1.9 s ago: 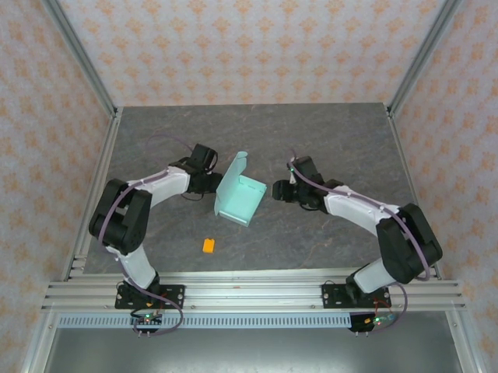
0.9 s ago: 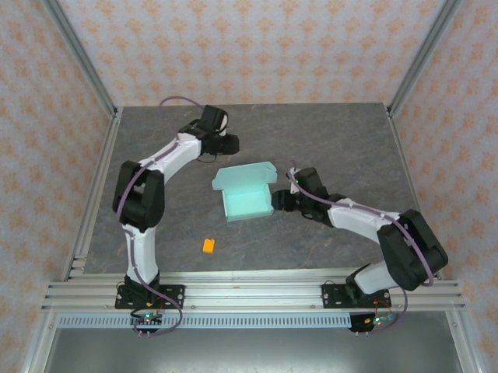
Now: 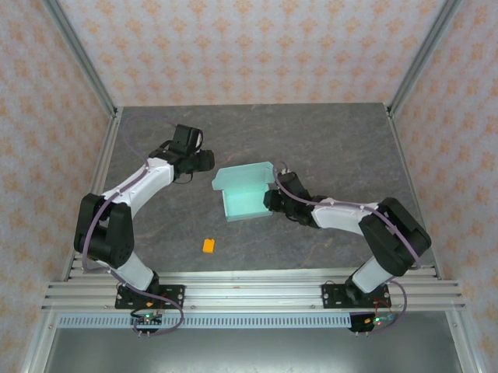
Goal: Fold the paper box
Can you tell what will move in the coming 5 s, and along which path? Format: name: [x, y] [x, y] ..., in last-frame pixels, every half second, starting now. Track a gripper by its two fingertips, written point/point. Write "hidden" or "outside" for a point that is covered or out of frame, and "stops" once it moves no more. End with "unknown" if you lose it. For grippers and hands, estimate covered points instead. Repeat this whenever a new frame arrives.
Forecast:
mint green paper box: [245, 190] [247, 188] [251, 186] [257, 185] [259, 184] [263, 182] stops
robot's left gripper: [197, 161]/[209, 160] [195, 164]/[207, 163] [192, 168]/[204, 167] [192, 172]/[204, 170] [191, 172]/[203, 170] [190, 182]/[202, 180] [190, 184]/[202, 182] [191, 185]/[203, 183] [192, 186]/[205, 184] [197, 218]/[212, 218] [196, 241]/[213, 243]
robot's right gripper: [268, 197]/[273, 198] [269, 198]/[273, 198] [274, 197]/[277, 197] [280, 197]/[284, 196] [282, 196]/[285, 195] [286, 193]/[288, 192] [284, 192]/[290, 192] [283, 191]/[292, 190] [281, 192]/[295, 190] [272, 196]/[288, 192] [266, 196]/[285, 190]

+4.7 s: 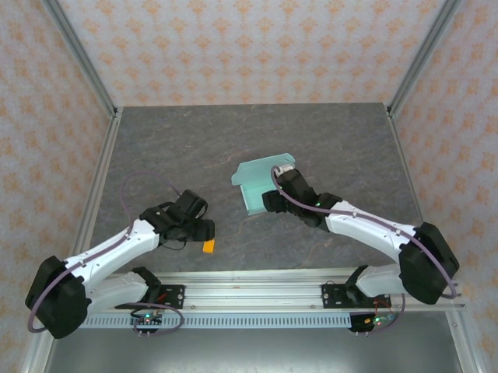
small orange block: [209, 246] [209, 246] [209, 246] hidden hidden hidden hidden [262, 195] stops
robot's left gripper: [193, 231]/[210, 231] [197, 243]/[214, 246] [203, 243]/[215, 245] [220, 229]/[229, 231] [259, 194]/[266, 199] [262, 190]/[269, 197] [259, 185]/[269, 195] [222, 180]/[239, 187] [207, 178]/[226, 182] [213, 176]/[231, 182] [218, 177]/[235, 183]
robot's right gripper: [268, 196]/[286, 190] [266, 196]/[284, 190] [266, 196]/[284, 190] [276, 191]/[295, 188] [310, 185]/[330, 186] [312, 185]/[333, 187] [312, 185]/[333, 187] [299, 176]/[321, 173] [293, 169]/[310, 162] [289, 174]/[302, 165] [288, 171]/[295, 164]

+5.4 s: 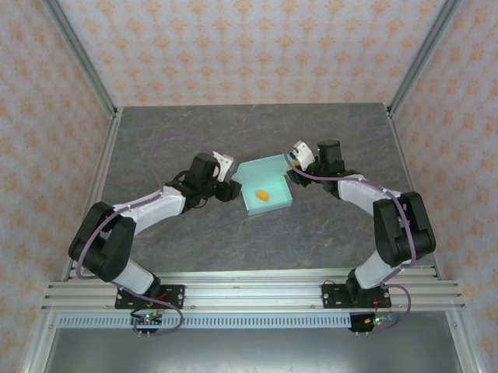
mint green paper box: [265, 183] [265, 183] [260, 180] [260, 177] [261, 176] [258, 175] [260, 173] [259, 173] [259, 172] [260, 174] [260, 178]
small orange block: [262, 195] [263, 195] [257, 192] [257, 188] [258, 187] [254, 186] [257, 184] [255, 183] [254, 181] hidden hidden
robot's left gripper: [224, 179]/[238, 186] [234, 176]/[240, 179] [234, 174]/[236, 175] [235, 172]/[238, 173] [237, 170]/[238, 170] [236, 166]/[237, 166] [238, 167]/[238, 167] [235, 167]/[236, 167] [233, 163]/[234, 163] [233, 167]/[234, 167] [233, 171]/[233, 171]
robot's right gripper: [289, 170]/[295, 165] [289, 169]/[293, 165] [283, 170]/[284, 169] [283, 168]/[283, 168] [283, 168]/[284, 168] [281, 168]/[281, 168] [281, 166]/[282, 166] [279, 167]/[279, 167] [278, 161]/[278, 161] [278, 167]/[278, 167] [277, 171]/[277, 171]

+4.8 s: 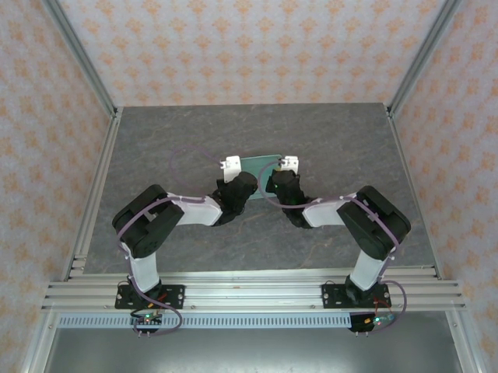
robot's left gripper: [233, 170]/[234, 170] [233, 172]/[233, 172] [233, 174]/[233, 174] [233, 176]/[233, 176] [233, 180]/[234, 180] [233, 180]/[233, 180] [230, 180]/[231, 180] stops
robot's right gripper: [278, 170]/[278, 170] [277, 172]/[277, 172] [278, 174]/[278, 174] [278, 177]/[278, 177] [278, 180]/[278, 180] [277, 181]/[279, 181] [282, 187]/[287, 188] [285, 180]/[294, 182] [276, 153]/[291, 155] [261, 156]/[278, 157] [264, 164]/[280, 165]

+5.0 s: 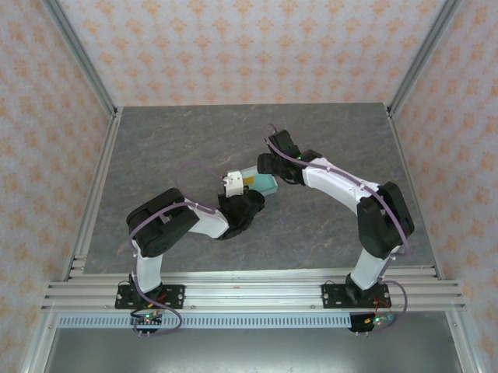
robot's left gripper: [229, 181]/[230, 181] [223, 189]/[229, 188] [217, 192]/[227, 191] [211, 198]/[228, 198] [200, 175]/[218, 174] [207, 170]/[224, 170] [209, 180]/[226, 180] [212, 184]/[228, 184] [213, 176]/[229, 177] [214, 182]/[231, 183] [216, 173]/[234, 173]
robot's right gripper: [264, 164]/[280, 165] [266, 171]/[281, 171] [266, 171]/[281, 172] [265, 172]/[280, 172] [266, 173]/[281, 173] [266, 173]/[281, 172] [266, 177]/[281, 176] [266, 179]/[281, 177] [267, 177]/[281, 172] stops

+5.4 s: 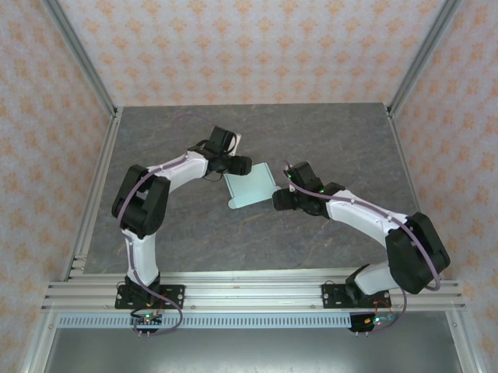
mint green paper box: [252, 186] [254, 188] [256, 191] [256, 191] [256, 190] [255, 187] [260, 188] [265, 188] [270, 189] stops
robot's left gripper: [231, 164]/[247, 166] [238, 175]/[253, 177] [234, 182]/[248, 183] [235, 173]/[249, 174] [238, 178]/[247, 178] [239, 178]/[247, 177] [246, 184]/[254, 183] [248, 189]/[259, 189] [226, 183]/[245, 186] [246, 190]/[264, 202] [257, 188]/[271, 199]
robot's right gripper: [278, 199]/[296, 196] [273, 204]/[292, 201] [273, 199]/[289, 201] [269, 201]/[277, 205] [269, 197]/[272, 200] [271, 189]/[271, 190] [273, 182]/[273, 182] [274, 180]/[274, 180] stops

